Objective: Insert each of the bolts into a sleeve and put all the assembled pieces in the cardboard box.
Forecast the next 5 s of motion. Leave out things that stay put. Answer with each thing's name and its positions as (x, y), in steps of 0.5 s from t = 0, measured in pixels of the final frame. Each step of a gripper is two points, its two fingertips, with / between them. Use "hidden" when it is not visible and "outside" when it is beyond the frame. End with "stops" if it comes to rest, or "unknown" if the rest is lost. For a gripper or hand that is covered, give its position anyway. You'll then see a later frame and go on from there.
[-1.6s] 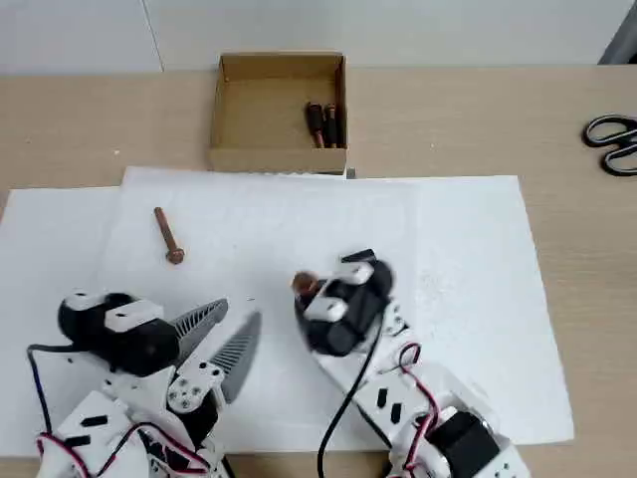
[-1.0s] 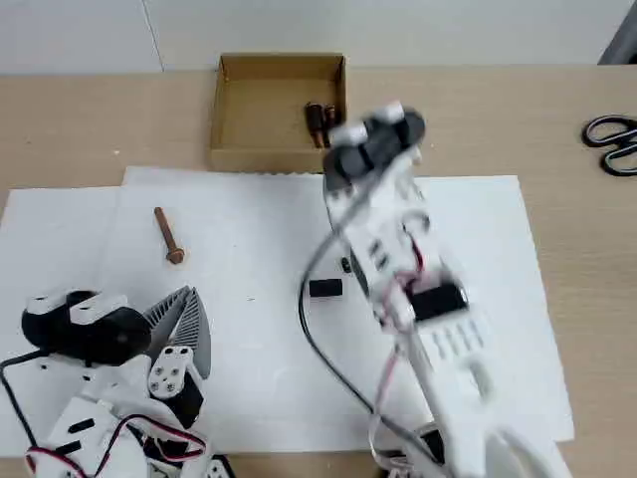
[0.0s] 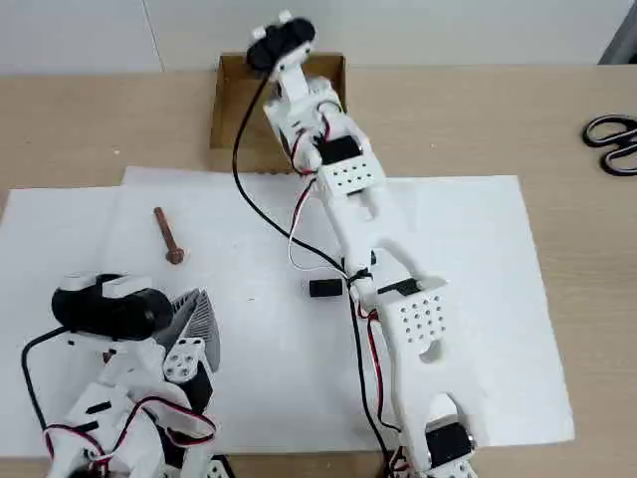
left gripper: (198, 289)/(205, 290) (199, 290)/(206, 291) (200, 290)/(207, 292) (201, 291)/(208, 293) (201, 291)/(208, 293) (168, 284)/(174, 285) (144, 279)/(150, 280) (143, 279)/(149, 280) (142, 279)/(148, 280) (139, 276)/(145, 277) (118, 255)/(124, 255)
right gripper: (282, 113)/(299, 108) (281, 119)/(303, 112) (281, 125)/(306, 117) (286, 143)/(313, 138) (314, 205)/(329, 228) (323, 246)/(332, 278) (321, 262)/(327, 291) (319, 269)/(323, 295) (318, 274)/(321, 297) (329, 267)/(332, 287) (375, 253)/(383, 270)

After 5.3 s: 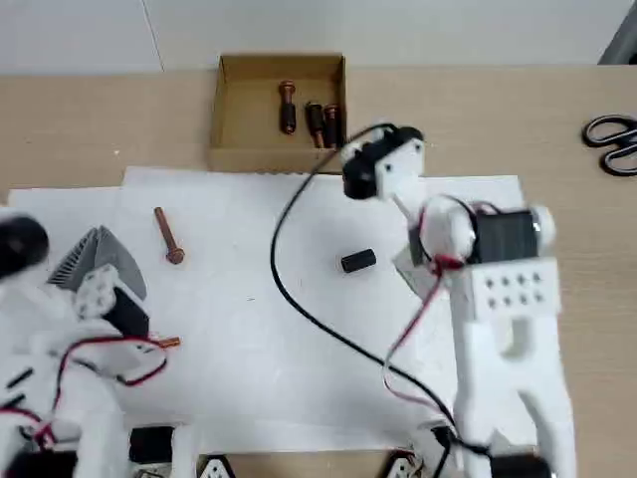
copper bolt: (140, 349) (140, 349) (140, 349) (140, 349) (140, 349) (140, 349) (141, 349) (141, 351) (141, 355) (137, 360) (135, 335)
left gripper: (96, 227)/(102, 226) (82, 272)/(98, 274) (108, 321)/(117, 348) (125, 329)/(125, 370) (119, 333)/(120, 371) (117, 336)/(120, 370) (119, 338)/(122, 370) (122, 342)/(124, 371) (125, 347)/(126, 371) (125, 350)/(123, 363) (124, 321)/(118, 332)
right gripper: (418, 269)/(430, 282) (470, 324)/(487, 331) (482, 344)/(500, 347) (483, 347)/(501, 349) stops

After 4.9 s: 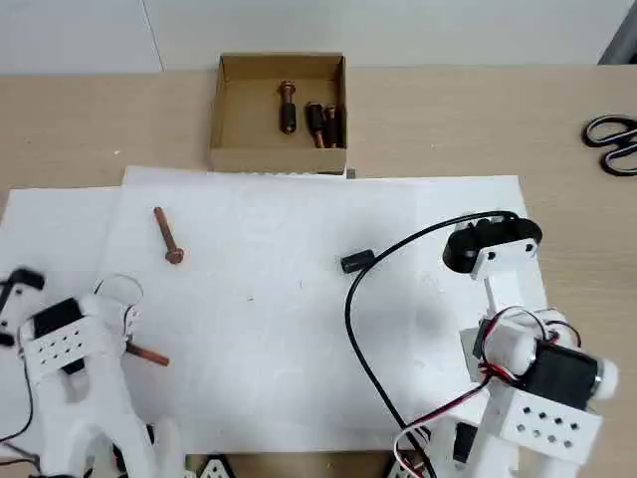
copper bolt: (132, 349) (145, 283) (131, 288) (116, 294) (145, 280) (216, 266) (265, 265) (278, 269) (292, 273) stops
left gripper: (120, 337)/(115, 348) (136, 261)/(129, 271) (119, 268)/(121, 272) (102, 275)/(112, 273) (130, 263)/(144, 259) (202, 250)/(218, 247) (251, 250)/(268, 247) (265, 255)/(282, 252) (279, 260)/(297, 257) stops
right gripper: (479, 350)/(497, 352) (479, 350)/(497, 352) (462, 339)/(481, 337) (446, 329)/(465, 322) (398, 321)/(416, 311) (340, 322)/(356, 309) (313, 324)/(328, 311) stops

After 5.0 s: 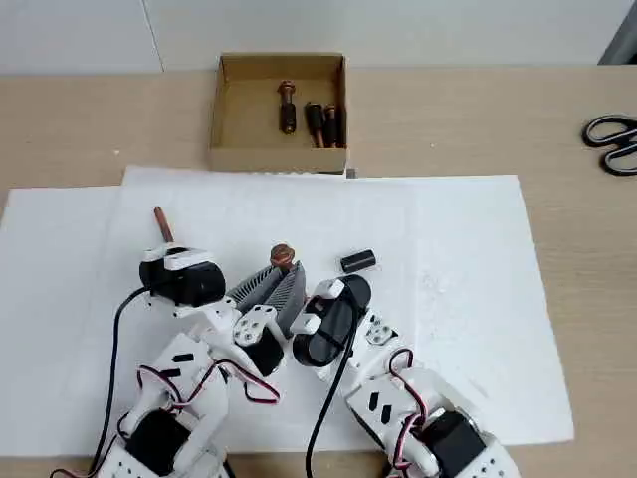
copper bolt: (288, 106) (288, 106) (288, 106) (288, 106) (288, 106) (288, 106) (288, 106) (274, 106) (254, 107) (231, 110) (231, 110)
black sleeve: (288, 116) (288, 116) (288, 116) (288, 116) (288, 116) (288, 116) (288, 116) (274, 116) (254, 117) (232, 119) (232, 119)
copper bolt: (295, 277) (307, 308) (322, 307) (356, 284) (380, 219) (349, 140) hidden hidden (299, 123) stops
black sleeve: hidden hidden hidden hidden (385, 212) hidden hidden hidden (298, 130) stops
left gripper: (282, 264)/(299, 261) (287, 293)/(310, 299) (254, 274)/(298, 297) (176, 248)/(185, 248) (182, 276)/(192, 278) (186, 284)/(195, 285) stops
right gripper: (313, 321)/(328, 308) (309, 321)/(325, 308) (316, 317)/(333, 304) (351, 295)/(368, 283) (372, 230)/(391, 221) (344, 152)/(363, 145) (311, 123)/(329, 117) (304, 124)/(326, 118) (305, 131)/(333, 124) (318, 149)/(346, 146) (342, 200)/(365, 213)

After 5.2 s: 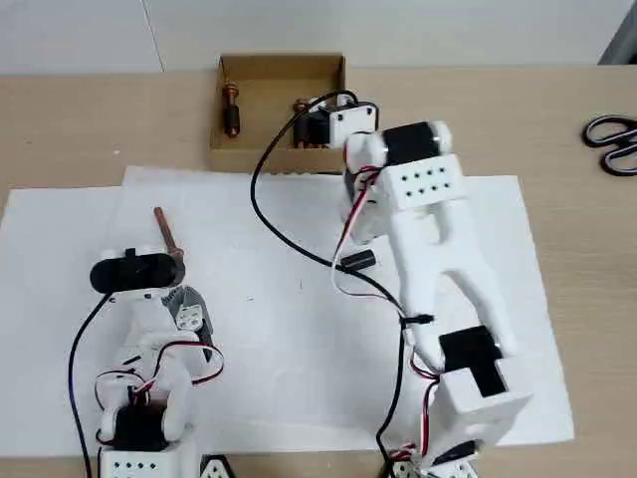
black sleeve: (358, 261) (358, 261) (358, 261) (357, 260) (355, 263) (351, 254) hidden hidden (458, 269) hidden hidden
left gripper: (180, 285)/(188, 286) (180, 285)/(188, 286) (180, 285)/(188, 286) (180, 285)/(188, 286) (180, 285)/(188, 286) (180, 285)/(188, 286) (180, 285)/(188, 286) (169, 264)/(178, 265) (151, 238)/(165, 239) (127, 214)/(150, 214) (139, 230)/(168, 227)
right gripper: (355, 211)/(367, 238) (373, 221)/(379, 254) (360, 241)/(369, 271) (354, 246)/(361, 273) (354, 253)/(357, 274) (350, 244)/(353, 264) (384, 206)/(389, 224) (425, 232)/(435, 249) (463, 277)/(477, 290) (498, 323)/(517, 330) (500, 328)/(519, 335)

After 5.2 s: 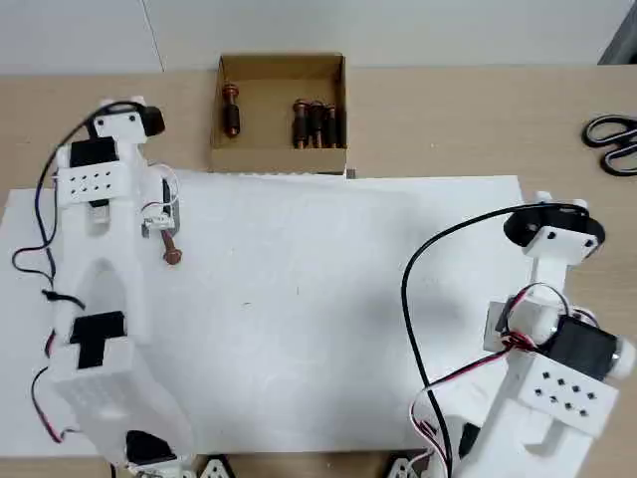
copper bolt: (167, 236) (167, 236) (164, 238) (153, 228) (154, 226) (162, 236) stops
left gripper: (143, 236)/(175, 232) (150, 239)/(180, 236) (154, 247)/(174, 245) (148, 237)/(161, 231) (142, 235)/(154, 223) (137, 244)/(149, 225) (137, 221)/(185, 180) (127, 228)/(189, 221) (140, 222)/(180, 232) (152, 216)/(171, 243) (171, 222)/(178, 255)

